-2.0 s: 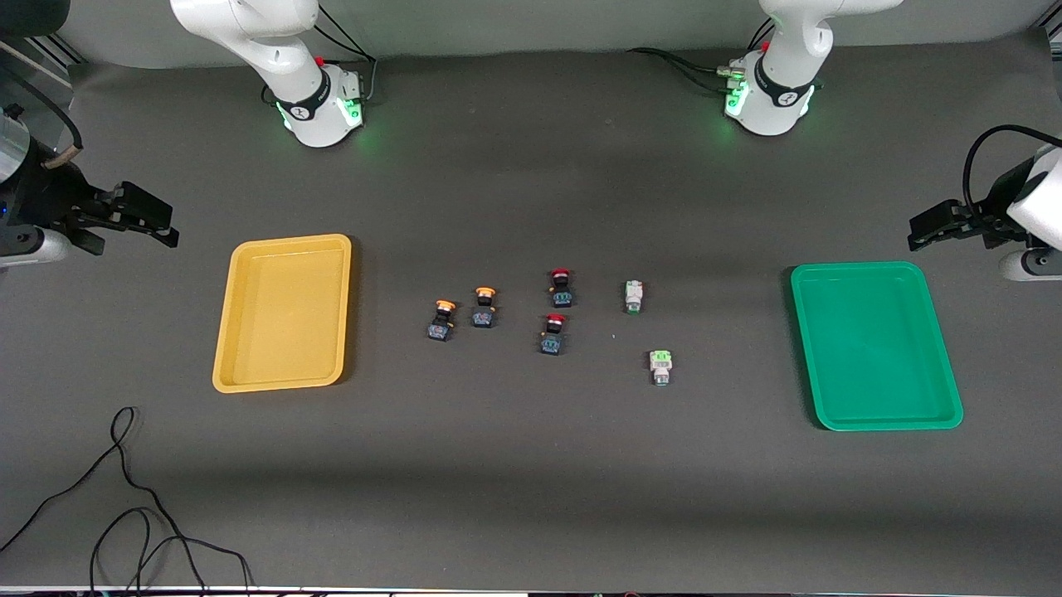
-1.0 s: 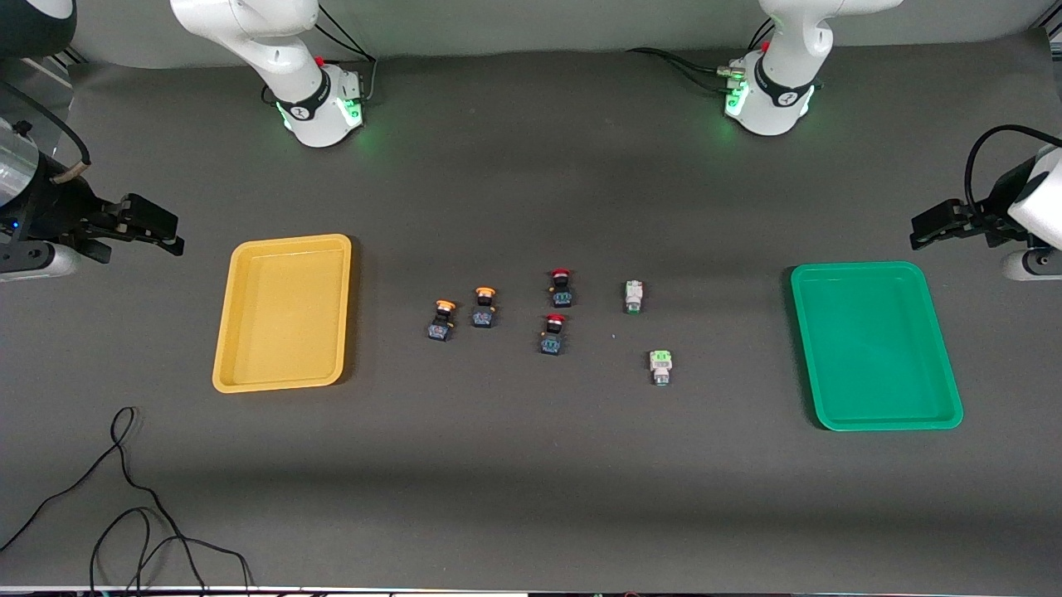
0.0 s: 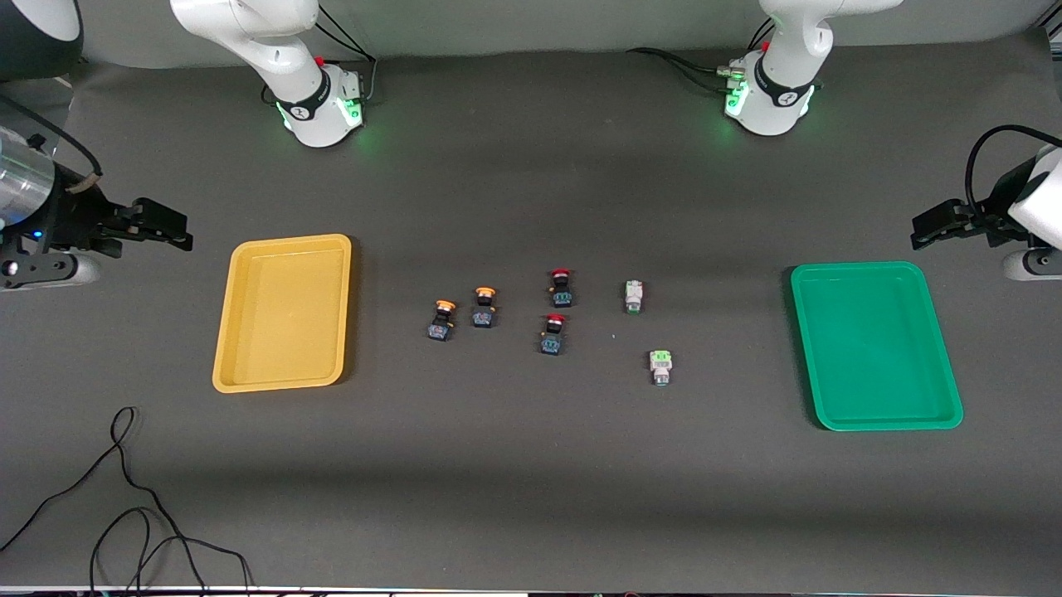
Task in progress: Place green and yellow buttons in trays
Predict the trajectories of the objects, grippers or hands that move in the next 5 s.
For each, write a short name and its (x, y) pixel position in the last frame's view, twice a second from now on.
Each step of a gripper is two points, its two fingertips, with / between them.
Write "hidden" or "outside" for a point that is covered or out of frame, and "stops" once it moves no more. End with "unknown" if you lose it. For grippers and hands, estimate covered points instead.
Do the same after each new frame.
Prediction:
yellow-capped black button: (441, 320) (441, 320) (441, 320) (441, 320) (441, 320) (441, 321) (441, 321) (419, 305) (306, 278) (222, 280) (229, 301)
robot's left gripper: (917, 243)/(988, 240) (917, 243)/(988, 240) (917, 243)/(987, 240) (890, 249)/(959, 249) (760, 247)/(824, 248) (658, 234)/(717, 234) (635, 247)/(687, 247) (623, 267)/(670, 268) (616, 290)/(660, 290) (620, 298)/(661, 300) (608, 288)/(643, 292)
robot's right gripper: (125, 251)/(191, 244) (211, 242)/(269, 239) (310, 271)/(362, 272) (358, 290)/(404, 293) (413, 297)/(453, 302) (421, 316)/(458, 321) (432, 323)/(449, 325) (413, 308)/(431, 311) (301, 278)/(321, 277) (206, 285)/(226, 280) (218, 308)/(236, 303)

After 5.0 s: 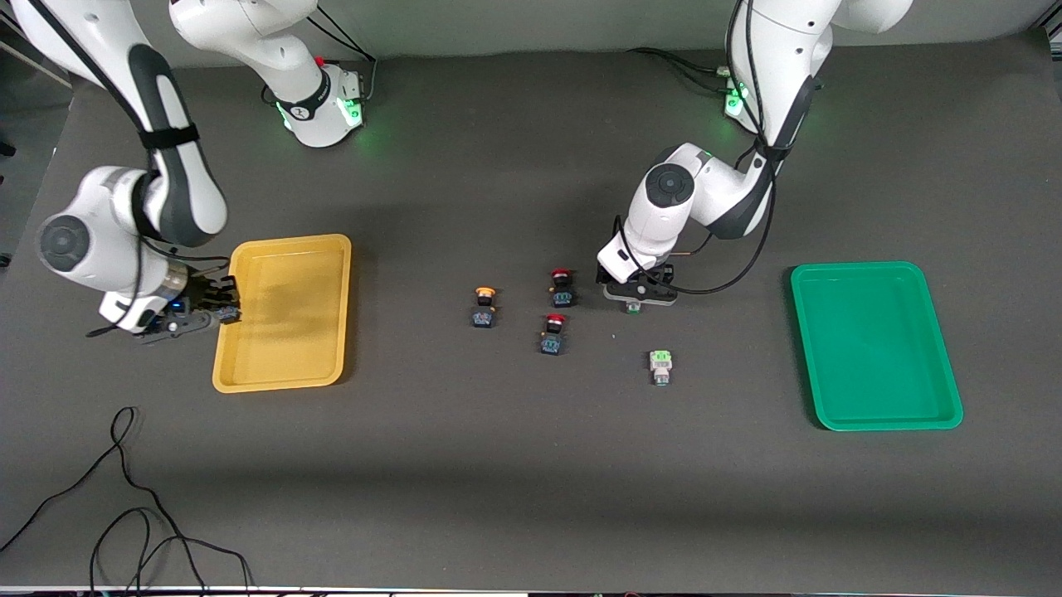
yellow-capped black button: (227, 300) (249, 309) (252, 313) (252, 313) hidden (252, 313) stops
yellow-capped black button: (483, 307) (483, 307) (483, 307) (483, 307) (483, 307) (483, 307) hidden hidden (485, 307) (424, 296) (333, 296)
green and white button: (634, 297) (629, 299) (652, 300) hidden (896, 308) (857, 335) (845, 341) (841, 342) hidden (841, 342) (841, 342)
robot's left gripper: (608, 288)/(644, 292) (621, 293)/(636, 295) (646, 296)/(662, 296) (757, 284)/(776, 284) (881, 299)/(901, 301) (846, 332)/(862, 334) (833, 339)/(868, 342) (864, 331)/(918, 334) (772, 331)/(827, 333) (677, 341)/(727, 339) (633, 349)/(677, 348)
robot's right gripper: (216, 307)/(234, 302) (239, 316)/(256, 311) (233, 317)/(265, 307) (223, 304)/(262, 292) (298, 294)/(345, 294) (413, 295)/(459, 303) (452, 312)/(496, 317) (461, 318)/(502, 324) (472, 314)/(493, 318) (444, 310)/(463, 313) (304, 300)/(326, 299)

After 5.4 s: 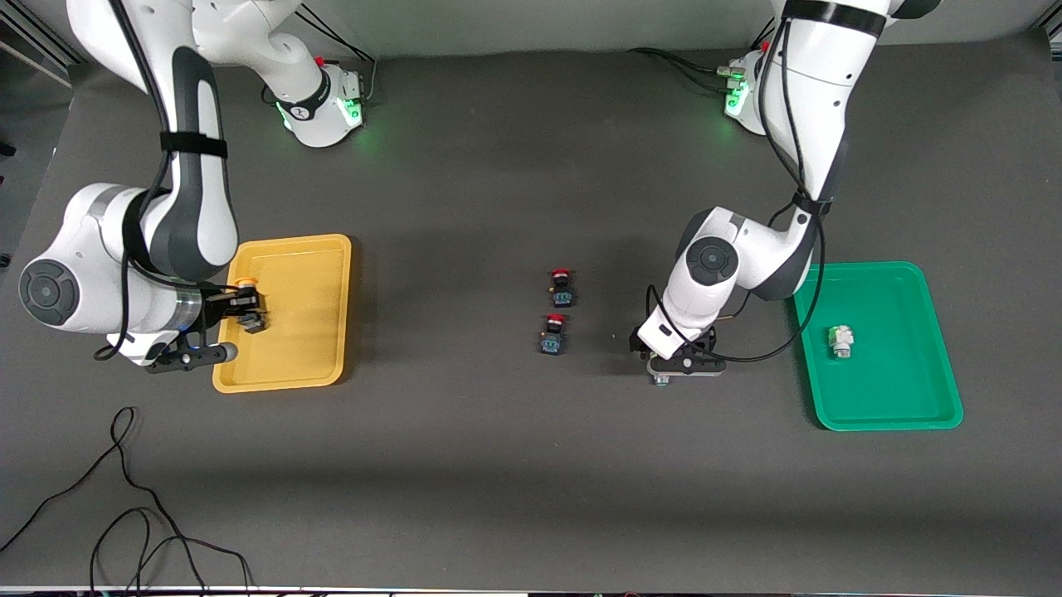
yellow-capped black button: (247, 300) (281, 314) (297, 318) stops
green and white button: (660, 366) (661, 367) (668, 374) hidden (911, 345) (912, 353) (901, 361) stops
robot's left gripper: (643, 354)/(687, 354) (649, 359)/(680, 359) (653, 366)/(672, 365) (696, 354)/(717, 352) (849, 336)/(873, 337) (921, 337)/(944, 340) (889, 354)/(911, 356) (907, 355)/(960, 360) (924, 324)/(989, 330) (880, 295)/(948, 299) (891, 267)/(962, 270)
robot's right gripper: (242, 312)/(262, 308) (274, 323)/(292, 320) (296, 327)/(313, 324) (283, 321)/(322, 315) (225, 298)/(263, 290) (141, 268)/(190, 259) (160, 247)/(220, 242) (155, 258)/(214, 254) (159, 279)/(219, 276) (140, 273)/(201, 268) (143, 262)/(205, 257)

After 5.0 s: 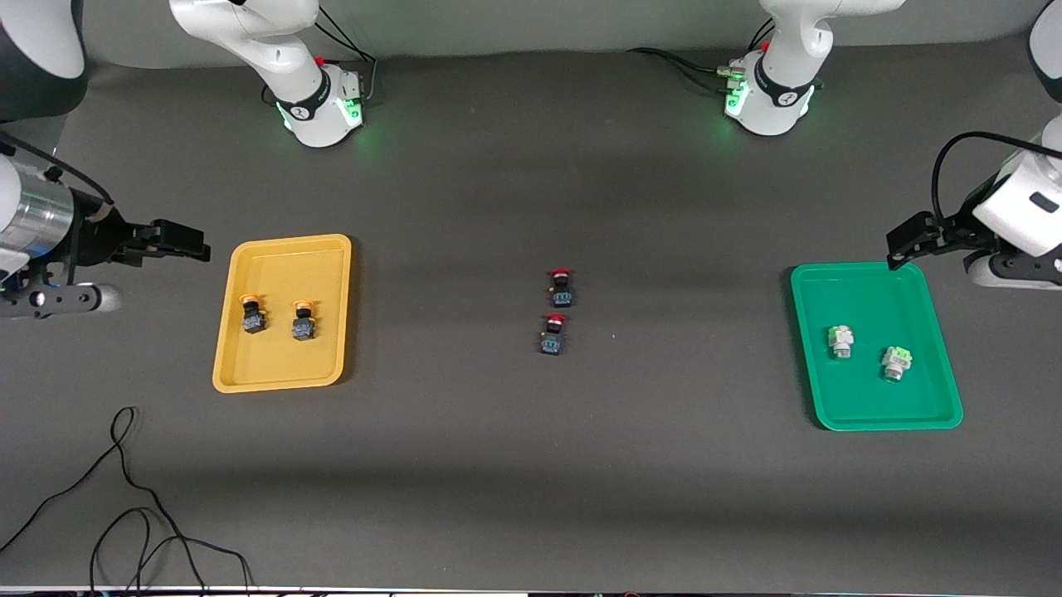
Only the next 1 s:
robot's left gripper: (893, 265)/(964, 268) (908, 250)/(979, 255) (903, 243)/(972, 248)
robot's right gripper: (144, 260)/(207, 255) (172, 244)/(234, 240) (133, 252)/(195, 252)

